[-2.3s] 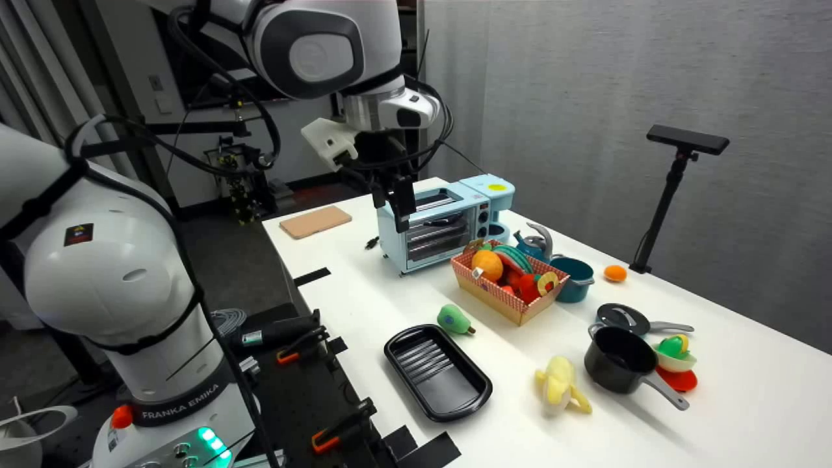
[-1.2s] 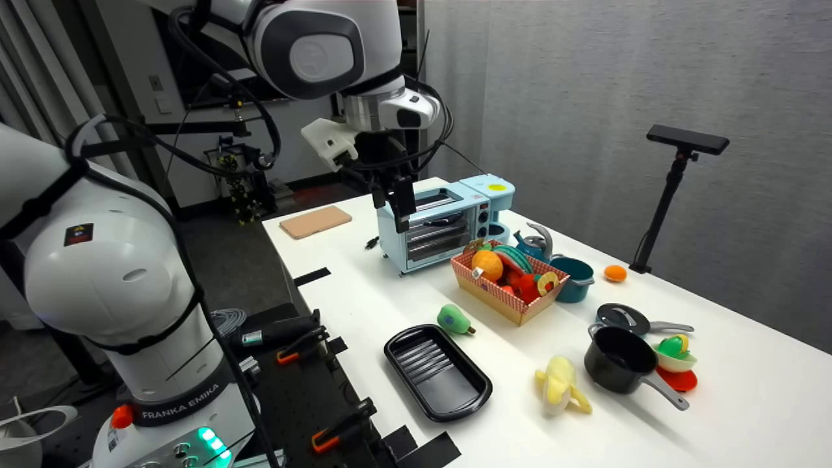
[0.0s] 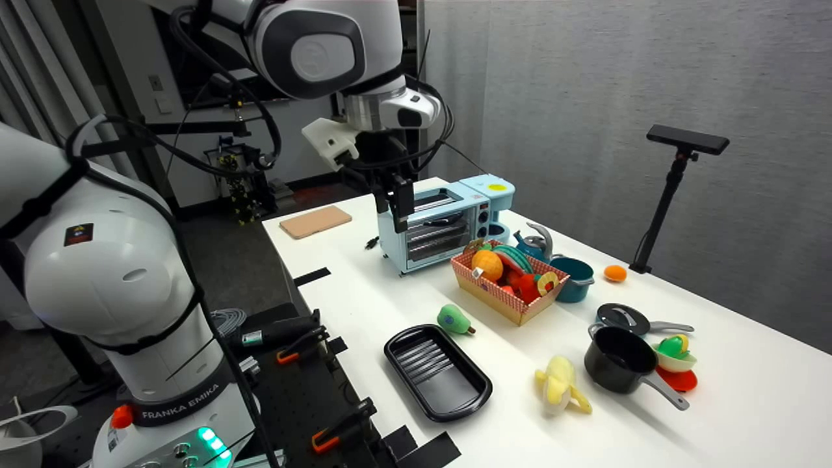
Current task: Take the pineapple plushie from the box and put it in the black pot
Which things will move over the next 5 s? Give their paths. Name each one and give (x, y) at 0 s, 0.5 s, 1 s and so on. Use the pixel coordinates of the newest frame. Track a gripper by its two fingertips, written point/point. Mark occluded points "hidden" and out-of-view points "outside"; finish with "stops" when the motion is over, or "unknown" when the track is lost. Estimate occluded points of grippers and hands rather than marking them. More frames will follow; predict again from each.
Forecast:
gripper: (402, 229)/(384, 211) (404, 228)/(384, 208) (411, 223)/(389, 202) (429, 217)/(406, 196) (449, 211)/(426, 191) (468, 204)/(444, 185) (472, 202)/(450, 185) (479, 209)/(458, 192) (484, 205)/(462, 190) (485, 200)/(463, 186) (485, 217)/(464, 201)

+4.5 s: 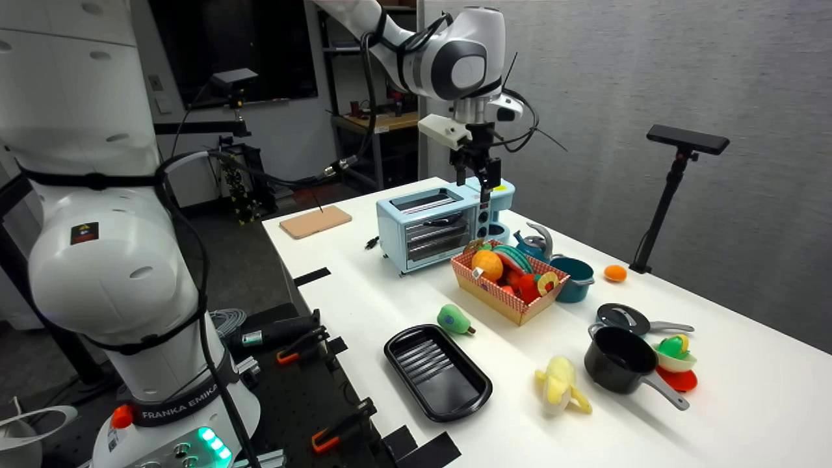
gripper: (485, 200)/(462, 186) (485, 215)/(463, 199) (491, 236)/(470, 220) (493, 248)/(472, 232) (493, 253)/(473, 238) (494, 255)/(475, 240) (496, 259)/(476, 245) (496, 265)/(477, 250) (496, 267)/(476, 252) (495, 270)/(481, 259) (490, 267)/(487, 264)

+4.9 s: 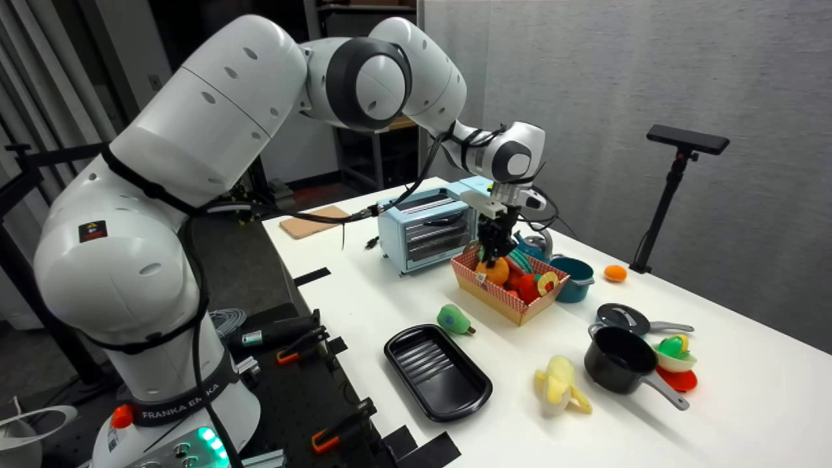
orange pineapple plushie: (491, 268) (495, 263) (502, 254) (517, 248) (536, 251) (551, 256) (567, 255) (582, 255) (588, 257) (602, 261) (608, 264)
gripper: (490, 267)/(486, 264) (492, 263)/(491, 262) (499, 246)/(498, 246) (512, 239)/(511, 238) (531, 245)/(530, 244) (547, 250)/(546, 249) (561, 249)/(560, 248) (576, 248)/(575, 247) (581, 250)/(580, 248) (596, 254)/(595, 252) (603, 258)/(602, 256)

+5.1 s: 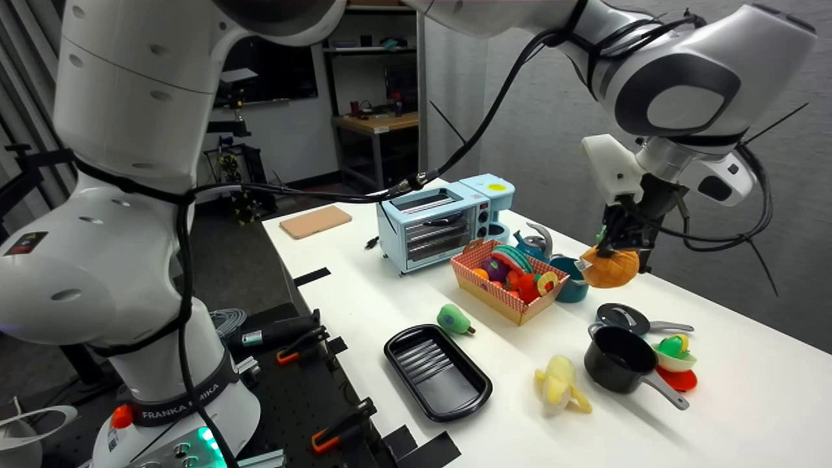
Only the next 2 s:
orange pineapple plushie: (608, 264) (615, 297) (621, 330) (625, 352) (625, 352)
gripper: (603, 258)/(602, 256) (632, 263)/(631, 261) (640, 267)/(637, 258) (630, 273)/(617, 243) (624, 273)/(609, 235)

